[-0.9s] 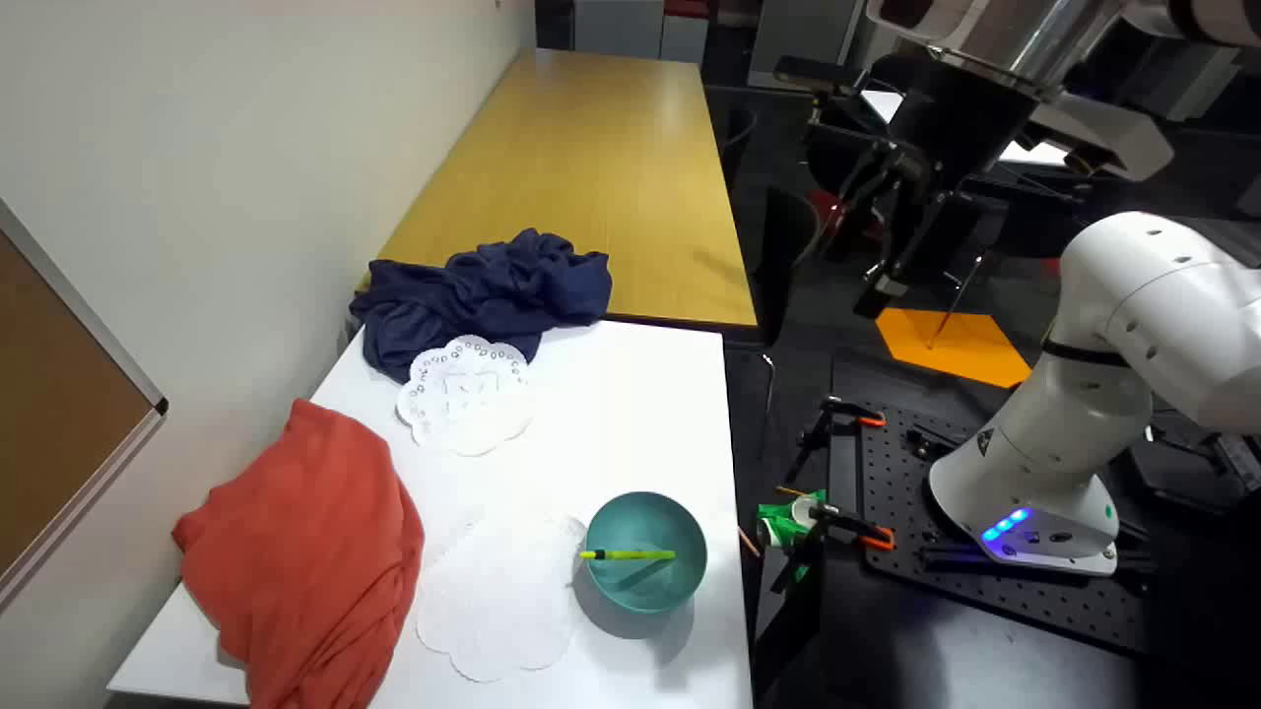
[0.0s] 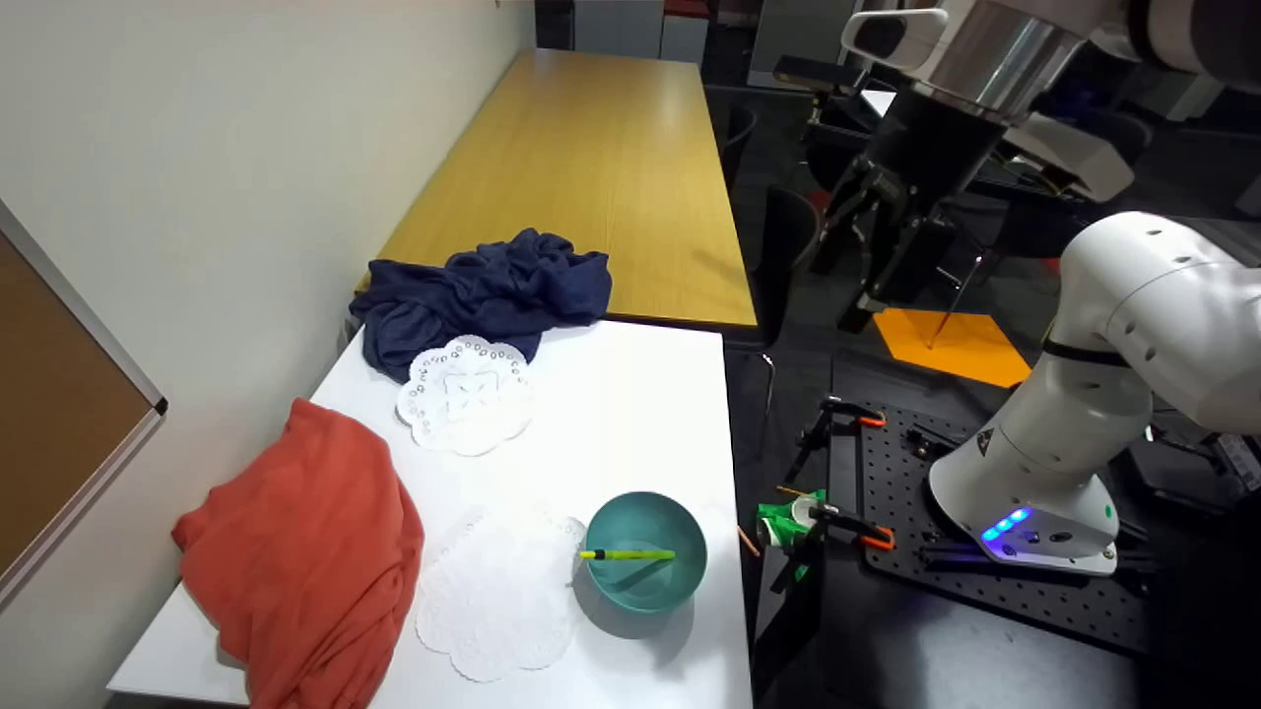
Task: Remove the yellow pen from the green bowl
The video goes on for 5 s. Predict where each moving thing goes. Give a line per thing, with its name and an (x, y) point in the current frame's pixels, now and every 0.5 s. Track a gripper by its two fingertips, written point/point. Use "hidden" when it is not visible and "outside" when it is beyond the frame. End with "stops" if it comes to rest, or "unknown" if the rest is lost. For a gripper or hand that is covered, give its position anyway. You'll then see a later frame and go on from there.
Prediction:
gripper: (813, 273)/(842, 325) (740, 316)/(759, 372) (693, 372)/(706, 429) (660, 423)/(674, 482) (632, 466)/(647, 525) (627, 487)/(642, 546) (634, 496)/(651, 555) (629, 513)/(645, 571) (625, 534)/(636, 579) (624, 555)/(626, 567) (620, 551)/(622, 560)

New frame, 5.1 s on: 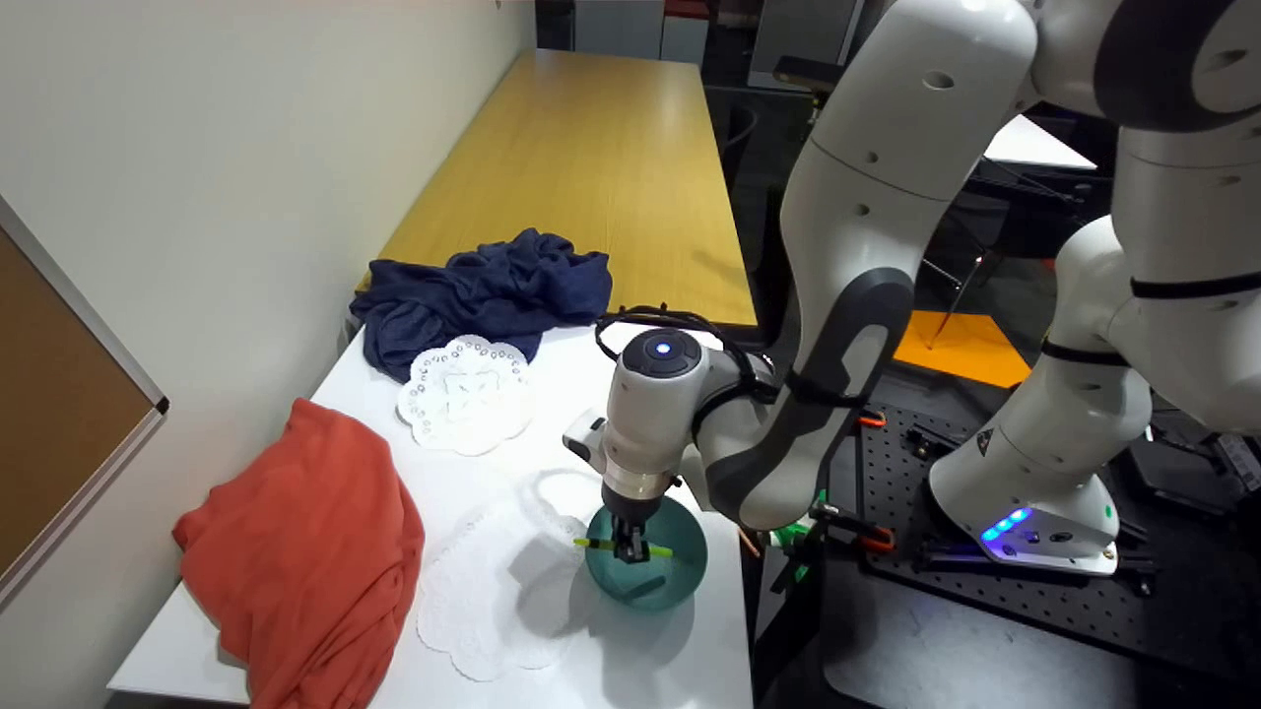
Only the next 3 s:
yellow pen: (623, 547) (622, 473) (630, 399) (643, 402) (641, 430) (631, 446) (630, 447)
gripper: (617, 542)/(619, 551) (616, 469)/(616, 478) (626, 386)/(624, 393) (641, 400)/(638, 406) (639, 425)/(637, 431) (635, 426)/(625, 446) (638, 413)/(619, 452)

